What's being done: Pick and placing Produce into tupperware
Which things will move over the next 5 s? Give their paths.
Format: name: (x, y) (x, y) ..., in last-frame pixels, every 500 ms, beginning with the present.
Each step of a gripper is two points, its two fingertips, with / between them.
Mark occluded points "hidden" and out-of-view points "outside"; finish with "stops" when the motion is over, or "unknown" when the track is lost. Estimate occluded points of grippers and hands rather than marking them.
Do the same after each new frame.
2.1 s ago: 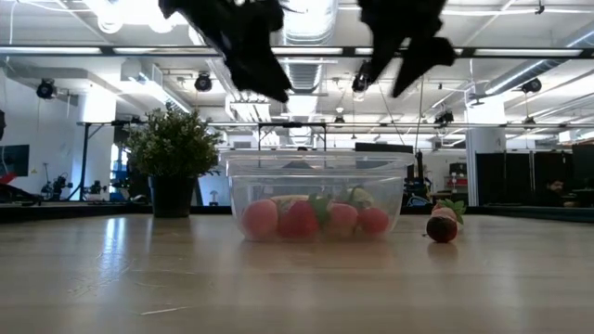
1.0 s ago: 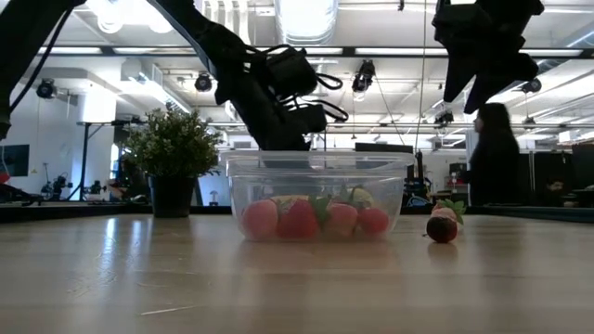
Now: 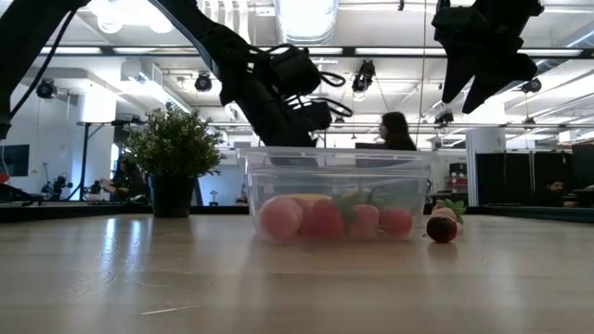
robot's left gripper: (321, 195)/(324, 194) (314, 202)/(312, 202) (321, 201)/(320, 197) (320, 202)/(318, 193) (321, 196)/(322, 194) (321, 211)/(322, 211) (321, 211)/(322, 213) (318, 215)/(318, 217) (322, 214)/(322, 215) (321, 215)/(321, 216) (320, 208)/(320, 208)

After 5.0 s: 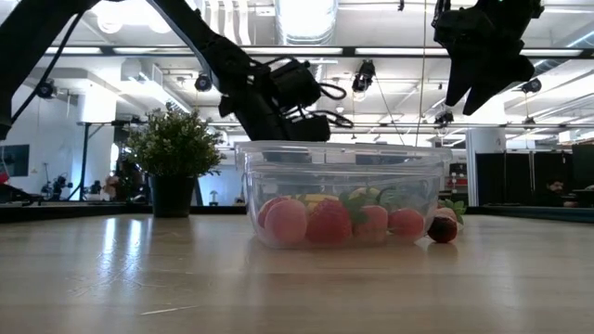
robot's left gripper: (320, 208)/(320, 208) (300, 136)/(298, 132) (301, 158)/(303, 142) (276, 122)/(278, 103) (248, 115)/(248, 100) (227, 132)/(225, 120) (229, 134)/(227, 123) (229, 133)/(227, 122) (229, 135)/(227, 125) (229, 136)/(228, 127) (224, 141)/(224, 133)
robot's right gripper: (450, 107)/(465, 115) (450, 107)/(465, 115) (465, 111)/(475, 121) (480, 172)/(490, 182) (436, 212)/(458, 215) (427, 222)/(444, 222) (442, 217)/(450, 217) (440, 203)/(445, 203) (394, 186)/(410, 185) (378, 209)/(393, 207) (378, 212)/(388, 210)

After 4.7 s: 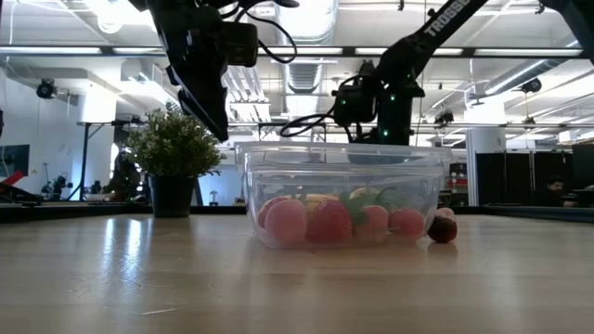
clear plastic container: (343, 194) (343, 194) (343, 194) (343, 194) (343, 194) (343, 194) (343, 194) (328, 194) (314, 194) (308, 194) (307, 194)
strawberry with green leaves: hidden hidden hidden hidden (373, 86) (366, 108) (355, 189) (347, 189) (339, 189) stops
robot's left gripper: (226, 139)/(226, 130) (224, 141)/(224, 132) (225, 142)/(225, 133) (225, 142)/(225, 134) (211, 102)/(210, 90) (172, 93)/(168, 79) (173, 98)/(169, 84) (183, 101)/(179, 88) (183, 101)/(180, 88) (182, 104)/(179, 91) (181, 107)/(178, 94)
robot's right gripper: (379, 214)/(392, 211) (379, 216)/(388, 214) (377, 213)/(384, 212) (368, 183)/(375, 184) (367, 88)/(375, 99) (353, 108)/(369, 122) (376, 96)/(400, 116) (491, 158)/(498, 161) (428, 178)/(434, 183) (454, 199)/(466, 208) (422, 178)/(453, 195)

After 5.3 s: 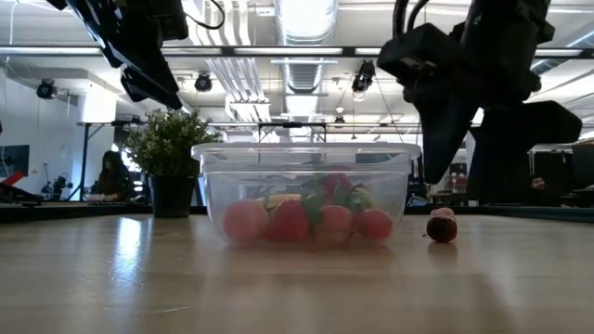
clear plastic container: (306, 194) (296, 193) (285, 193) (277, 194) (272, 194) stops
strawberry with green leaves: (333, 189) (328, 189) (320, 189) (315, 189) stops
dark red cherry: (442, 229) (442, 229) (442, 229) (440, 229) (439, 229) (433, 206) (384, 96) (337, 141) (291, 186) stops
robot's right gripper: (433, 183)/(470, 197) (423, 215)/(457, 221) (429, 237)/(455, 234) (433, 239)/(458, 232) (427, 236)/(443, 233) (426, 222)/(436, 221) (363, 91)/(373, 99) (312, 92)/(333, 108) (418, 141)/(442, 141) (420, 201)/(445, 201) (433, 222)/(457, 220)

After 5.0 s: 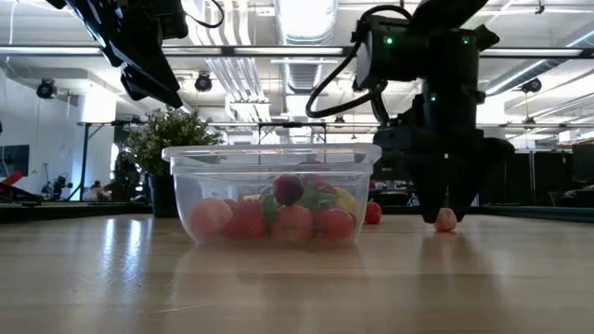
small pink peach: (445, 220) (443, 220) (430, 199) (398, 148) (372, 107) hidden hidden hidden hidden hidden hidden
robot's left gripper: (182, 104)/(179, 91) (182, 104)/(179, 91) (182, 104)/(180, 91) (183, 104)/(180, 92) (187, 103)/(184, 93) (216, 117)/(214, 110) (307, 137)/(310, 129) (330, 178)/(334, 177) (329, 200)/(331, 202) (336, 210)/(338, 212) (341, 209)/(343, 211)
robot's right gripper: (430, 223)/(455, 221) (429, 225)/(447, 224) (428, 223)/(444, 223) (431, 212)/(441, 213) (346, 98)/(357, 106) (296, 84)/(325, 106) (429, 82)/(450, 88) (482, 98)/(504, 105) (482, 104)/(504, 110) stops

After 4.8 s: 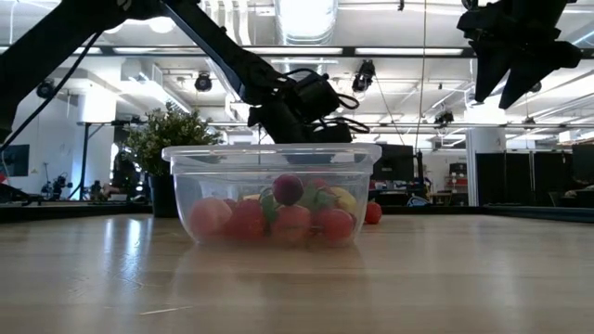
dark red cherry: hidden hidden hidden hidden (294, 130) (252, 195) stops
bright red strawberry: (369, 212) (369, 212) (369, 212) (369, 212) (369, 212) (369, 212) (369, 212) (369, 212) (368, 212) (361, 172) (352, 122)
robot's left gripper: (342, 208)/(344, 210) (341, 211)/(342, 213) (335, 207)/(335, 208) (321, 127)/(322, 124) (303, 131)/(304, 123) (277, 151)/(286, 139) (263, 64)/(272, 42) (241, 73)/(249, 57) (233, 90)/(241, 76) stops
robot's right gripper: (479, 103)/(501, 109) (480, 103)/(501, 109) (480, 103)/(501, 109) (480, 103)/(503, 109) (486, 104)/(504, 110) (448, 105)/(464, 116) (386, 179)/(404, 185) (359, 207)/(378, 210) (359, 216)/(373, 217) (363, 215)/(372, 215) (349, 114)/(356, 129)

